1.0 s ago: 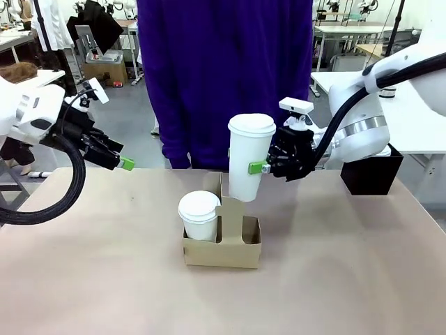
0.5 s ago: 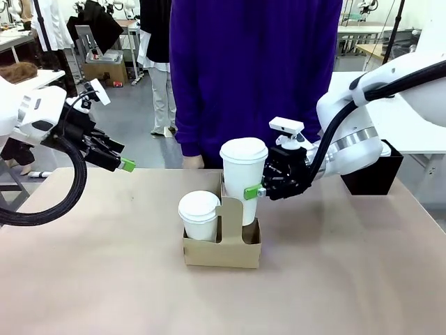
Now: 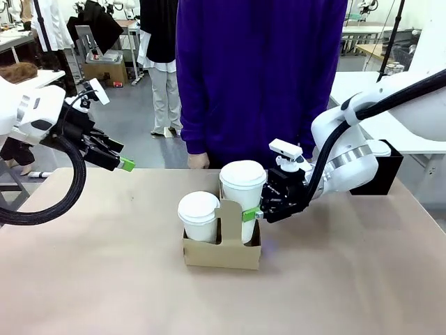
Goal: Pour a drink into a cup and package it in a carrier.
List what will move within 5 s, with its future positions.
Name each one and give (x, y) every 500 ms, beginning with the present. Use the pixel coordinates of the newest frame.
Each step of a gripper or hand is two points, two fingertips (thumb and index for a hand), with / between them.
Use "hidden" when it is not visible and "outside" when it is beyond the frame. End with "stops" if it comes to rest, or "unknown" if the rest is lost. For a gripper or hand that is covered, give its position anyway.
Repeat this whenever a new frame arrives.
white lidded paper cup: (242, 201) (245, 212) (246, 218) (247, 222) stops
hand on the left: (208, 169)/(203, 176) (209, 169)/(204, 177) (210, 170)/(205, 177) (210, 170)/(205, 177) (208, 170)/(203, 177) (209, 171)/(204, 178) (210, 170)/(205, 177) (207, 168)/(203, 175) (211, 168)/(205, 174) (211, 167)/(207, 172) (215, 140)/(212, 147)
robot's right gripper: (224, 200)/(242, 215) (227, 209)/(244, 227) (227, 217)/(244, 235) (230, 220)/(249, 240) (235, 219)/(254, 241) (258, 214)/(275, 236) (298, 221)/(309, 239) (338, 205)/(338, 218) (343, 204)/(338, 215) stops

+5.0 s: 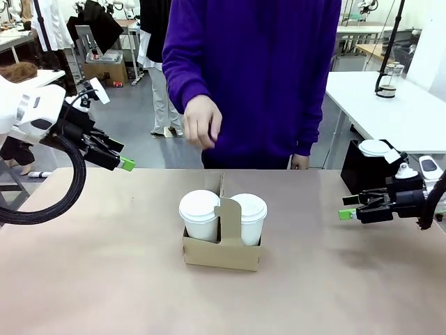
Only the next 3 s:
white lidded paper cup: (247, 225) (248, 226) (299, 174) (349, 121) (396, 88) (407, 85) hidden
white lidded paper cup: (201, 223) (202, 222) (261, 170) (320, 118) (373, 88) (392, 87) (394, 87)
brown cardboard cup carrier: (222, 228) (223, 228) (278, 176) (333, 124) (384, 91) (402, 88) (403, 87)
hand on the left: (215, 140)/(212, 147) (226, 190)/(218, 193) (286, 143)/(279, 146) (345, 95)/(340, 98) (400, 67)/(396, 70) (422, 68)/(417, 70) (380, 98)/(372, 108)
hand on the right: (293, 167)/(297, 173) (293, 165)/(289, 167) outside outside outside outside outside

